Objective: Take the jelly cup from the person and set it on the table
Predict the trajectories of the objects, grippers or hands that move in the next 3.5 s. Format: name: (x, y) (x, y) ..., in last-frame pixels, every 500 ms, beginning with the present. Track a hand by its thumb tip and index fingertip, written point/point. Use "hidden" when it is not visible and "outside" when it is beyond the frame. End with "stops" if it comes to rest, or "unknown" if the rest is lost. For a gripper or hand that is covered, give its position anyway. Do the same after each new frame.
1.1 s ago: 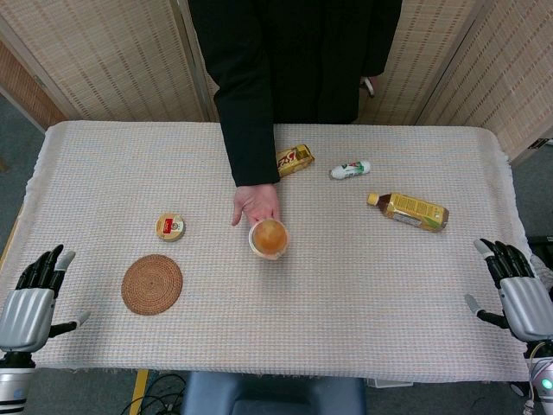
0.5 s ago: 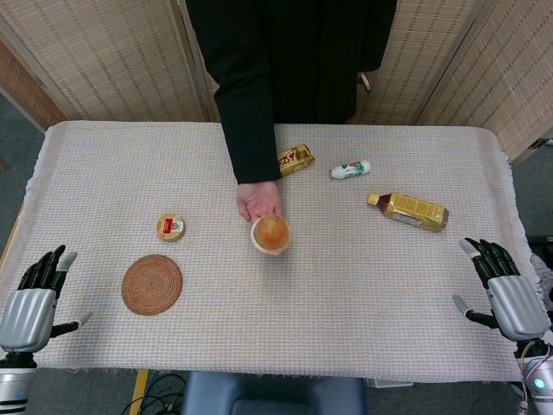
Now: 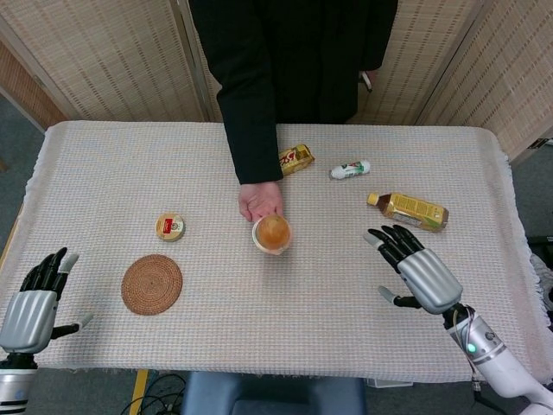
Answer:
orange jelly cup: (272, 234) (269, 236) (266, 236) (267, 234) (296, 236) (334, 243) (336, 253) (334, 247)
left robot hand: (92, 315)/(78, 255) (82, 319)/(65, 259) (75, 320)/(56, 260) (74, 319)/(55, 260) (78, 318)/(60, 258) stops
right robot hand: (379, 288)/(365, 235) (302, 266)/(276, 218) (277, 256)/(250, 212) (272, 248)/(252, 210) (300, 248)/(285, 216) (337, 255)/(323, 224) (342, 264)/(329, 232) (358, 252)/(343, 211)

